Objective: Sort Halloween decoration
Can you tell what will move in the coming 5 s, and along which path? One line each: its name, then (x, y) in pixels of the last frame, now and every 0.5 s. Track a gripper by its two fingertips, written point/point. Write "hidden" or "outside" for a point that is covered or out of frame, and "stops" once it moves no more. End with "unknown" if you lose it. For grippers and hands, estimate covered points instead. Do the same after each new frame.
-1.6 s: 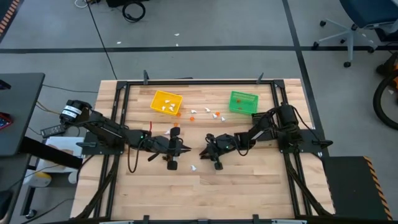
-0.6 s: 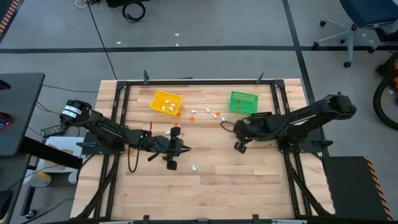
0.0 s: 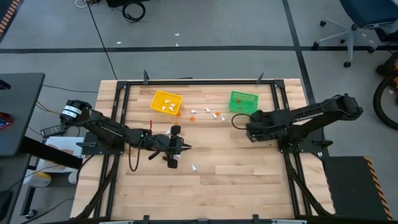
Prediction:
robot's left gripper: (191, 148)/(191, 148) (189, 148)/(189, 148) (185, 149)/(185, 152) (185, 149)/(185, 152) (185, 150)/(184, 153) (184, 149)/(184, 153) (178, 145)/(178, 148) (176, 144)/(176, 148) (180, 146)/(180, 149) stops
robot's right gripper: (259, 127)/(260, 126) (262, 129)/(266, 125) (241, 122)/(245, 118) (222, 124)/(227, 120) (220, 121)/(226, 116) (221, 122)/(223, 120) (219, 125)/(219, 125) (217, 128)/(220, 123) (215, 123)/(219, 117) (212, 125)/(216, 120) (214, 125)/(214, 123)

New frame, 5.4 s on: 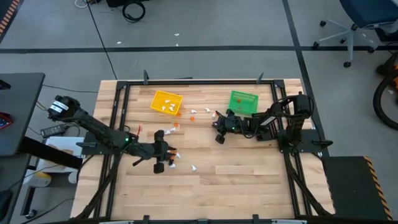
orange mini pumpkin: (192, 118) (192, 118) (192, 118) (192, 118) (192, 118) hidden (192, 118) (192, 119) hidden (193, 127) (193, 128)
robot's right gripper: (212, 127)/(213, 125) (194, 125)/(195, 123) (172, 111)/(173, 109) (168, 108)/(170, 105) (172, 109)/(174, 105) (187, 120)/(189, 115) (188, 121)/(191, 114) (189, 124)/(190, 121) (190, 126)/(191, 123) (189, 129)/(191, 123) (191, 131)/(193, 126)

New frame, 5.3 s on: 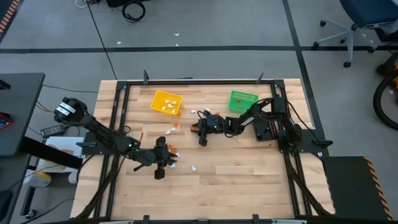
orange mini pumpkin: (193, 128) (195, 128) (201, 121) hidden hidden hidden hidden hidden hidden hidden hidden
robot's right gripper: (191, 131)/(192, 126) (192, 129)/(193, 125) (201, 122)/(202, 118) (226, 107)/(228, 104) (236, 105)/(239, 102) (228, 107)/(231, 103) (213, 116)/(217, 111) (214, 116)/(218, 110) (209, 126)/(213, 121) (220, 117)/(224, 111) (225, 110)/(227, 104)

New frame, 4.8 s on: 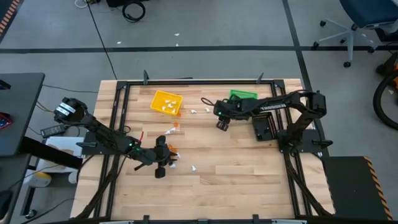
robot's right gripper: (222, 114)/(225, 108) (225, 111)/(226, 105) (226, 118)/(225, 111) (224, 116)/(222, 110) (223, 116)/(222, 112) (223, 116)/(222, 114) (219, 117)/(217, 112) (214, 121)/(212, 116) stops

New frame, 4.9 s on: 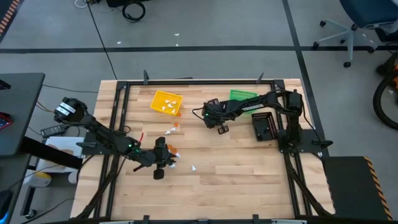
robot's left gripper: (176, 158)/(176, 162) (176, 158)/(176, 162) (176, 158)/(176, 162) (176, 158)/(176, 162) (176, 158)/(176, 162) (177, 155)/(177, 158) (180, 146)/(180, 149) (181, 142)/(182, 145) (180, 143)/(180, 147) (180, 142)/(181, 145) (181, 140)/(182, 143)
robot's right gripper: (215, 119)/(214, 117) (217, 117)/(216, 115) (227, 102)/(227, 100) (237, 103)/(237, 100) (237, 105)/(239, 102) (227, 97)/(229, 93) (207, 118)/(208, 113) (202, 126)/(203, 122) (202, 123)/(205, 115) (211, 127)/(214, 119) (206, 125)/(212, 119)

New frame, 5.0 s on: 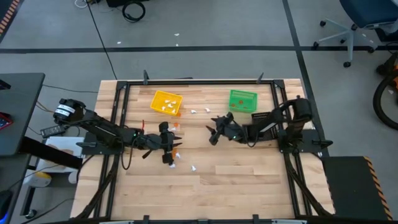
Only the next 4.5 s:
robot's left gripper: (181, 140)/(182, 143) (181, 140)/(182, 143) (181, 139)/(182, 143) (180, 132)/(180, 135) (177, 123)/(179, 126) (176, 126)/(178, 129) (176, 124)/(177, 127) (173, 123)/(175, 126) (173, 126)/(174, 130) (173, 127)/(174, 130)
robot's right gripper: (206, 126)/(211, 119) (212, 120)/(218, 114) (211, 122)/(217, 117) (211, 122)/(214, 120) (208, 119)/(211, 116) (212, 113)/(214, 111) (203, 114)/(205, 112) (178, 106)/(180, 104) (164, 106)/(166, 104) (165, 104)/(167, 101)

